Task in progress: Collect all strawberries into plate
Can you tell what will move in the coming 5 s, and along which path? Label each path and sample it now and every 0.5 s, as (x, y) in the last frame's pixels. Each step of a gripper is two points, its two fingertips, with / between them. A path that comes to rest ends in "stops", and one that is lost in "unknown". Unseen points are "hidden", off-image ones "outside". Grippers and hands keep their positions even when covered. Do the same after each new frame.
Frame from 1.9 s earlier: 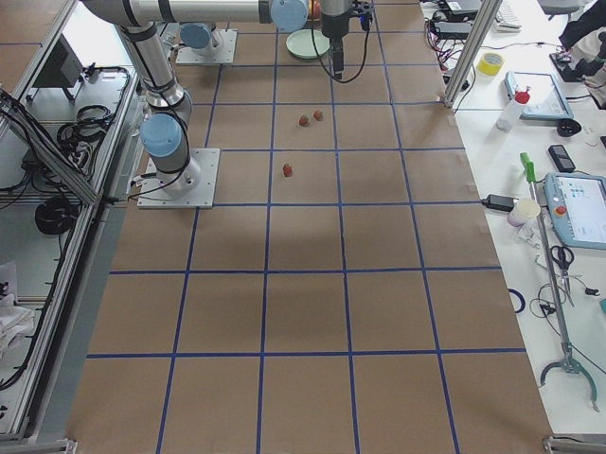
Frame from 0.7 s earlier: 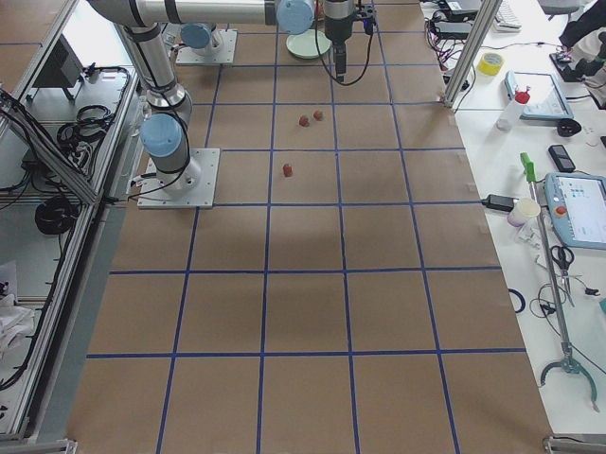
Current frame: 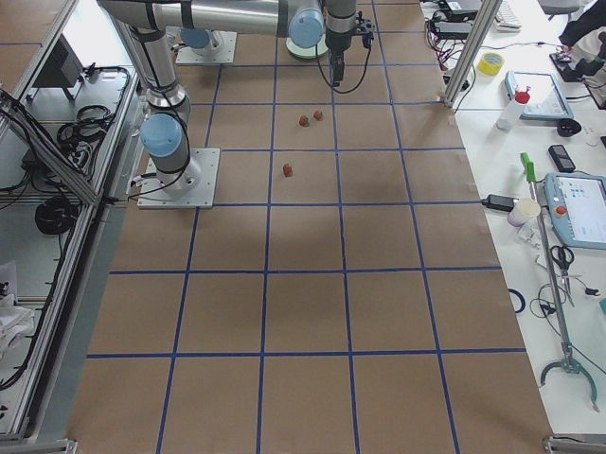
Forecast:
red strawberry: (318, 115) (318, 115) (318, 115) (318, 115) (318, 115) (318, 110) (316, 92) (313, 81) (310, 81) (307, 80) hidden
robot's right gripper: (333, 66)/(336, 86) (339, 74)/(340, 92) (331, 99)/(330, 116) (325, 107)/(322, 123) (322, 110)/(319, 123) (318, 114)/(316, 121) (320, 106)/(319, 112) (312, 76)/(309, 82) (304, 78)/(302, 84) (311, 74)/(305, 88) (313, 99)/(308, 114)

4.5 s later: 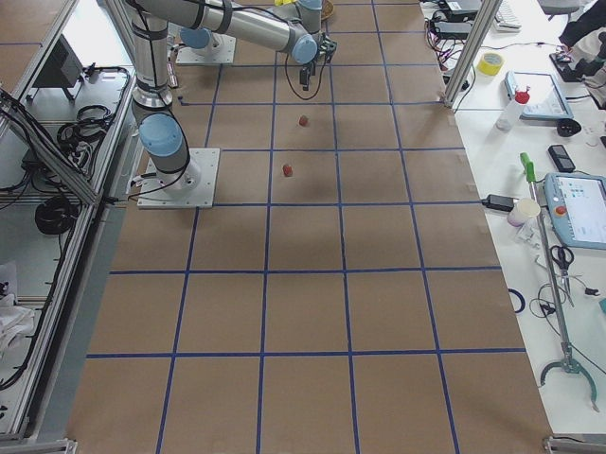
red strawberry: (304, 121) (304, 121) (304, 121) (304, 121) (307, 114) (311, 107) (313, 100) (310, 96) (307, 91) (305, 88) hidden
robot's right gripper: (312, 76)/(305, 90) (312, 101)/(308, 116) (304, 111)/(305, 127) (301, 114)/(302, 128) (306, 117)/(307, 125) (310, 115)/(310, 121) (314, 90)/(313, 96) (311, 83)/(308, 89) (311, 82)/(306, 92) (322, 85)/(316, 102) (316, 120)/(316, 138)

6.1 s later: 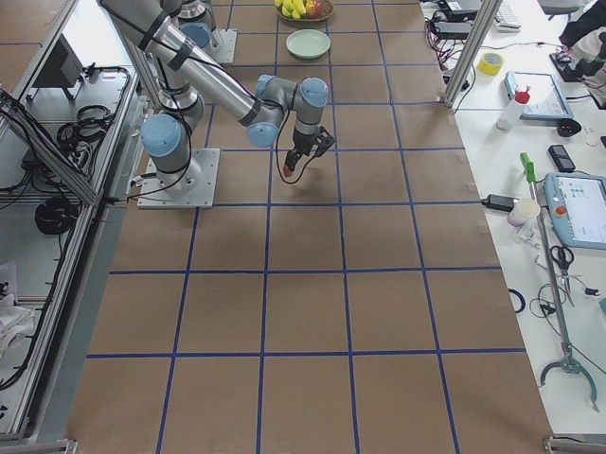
red strawberry: (287, 170) (287, 170) (287, 170) (287, 170) (287, 170) (292, 154) (299, 136) (305, 118) (307, 100) (308, 91) (309, 92)
robot's right gripper: (306, 156)/(292, 171) (306, 161)/(285, 168) (299, 166)/(276, 168) (298, 168)/(276, 170) (294, 168)/(280, 170) (292, 167)/(284, 168) (301, 153)/(294, 156) (306, 119)/(303, 124) (306, 93)/(306, 98) stops

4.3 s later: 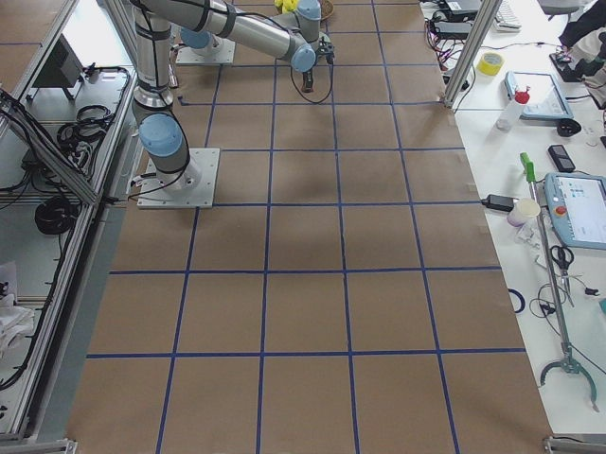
robot's left gripper: outside outside outside outside outside (312, 4)/(315, 15) (308, 29)/(311, 40) (302, 48)/(308, 58) (299, 60)/(307, 70) (300, 68)/(307, 78) (300, 73)/(306, 83)
robot's right gripper: (306, 88)/(307, 93) (307, 90)/(308, 95) (306, 82)/(310, 95) (313, 75)/(318, 91) (332, 65)/(340, 84) (338, 47)/(345, 67) (336, 52)/(343, 71) (332, 59)/(339, 78) stops

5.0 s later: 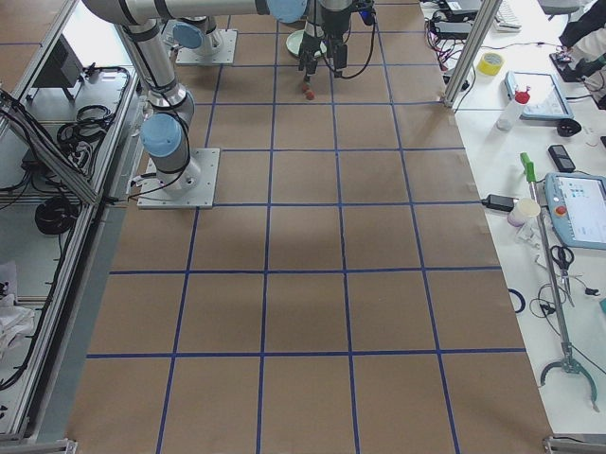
red strawberry: (307, 80) (307, 80) (307, 79) hidden hidden hidden hidden (315, 38) hidden hidden hidden
robot's left gripper: (300, 72)/(306, 82) (300, 77)/(306, 85) (304, 80)/(306, 83) (313, 62)/(315, 66) (316, 35)/(317, 39) (309, 29)/(310, 33) (306, 28)/(309, 36) (313, 28)/(317, 38) (316, 42)/(321, 52) (310, 62)/(318, 72) (302, 75)/(310, 85)

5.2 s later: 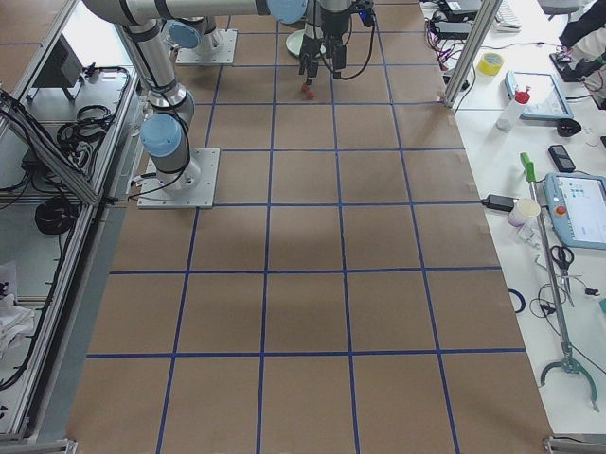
red strawberry: (305, 88) (305, 88) (307, 83) (315, 70) (319, 62) hidden hidden (313, 43) (313, 43) (313, 43) hidden
robot's left gripper: (300, 78)/(307, 87) (300, 84)/(305, 89) (301, 87)/(304, 90) (311, 77)/(313, 81) (317, 48)/(319, 52) (312, 37)/(314, 40) (308, 33)/(311, 40) (314, 31)/(320, 41) (320, 49)/(328, 58) (315, 75)/(322, 83) (310, 87)/(315, 95)

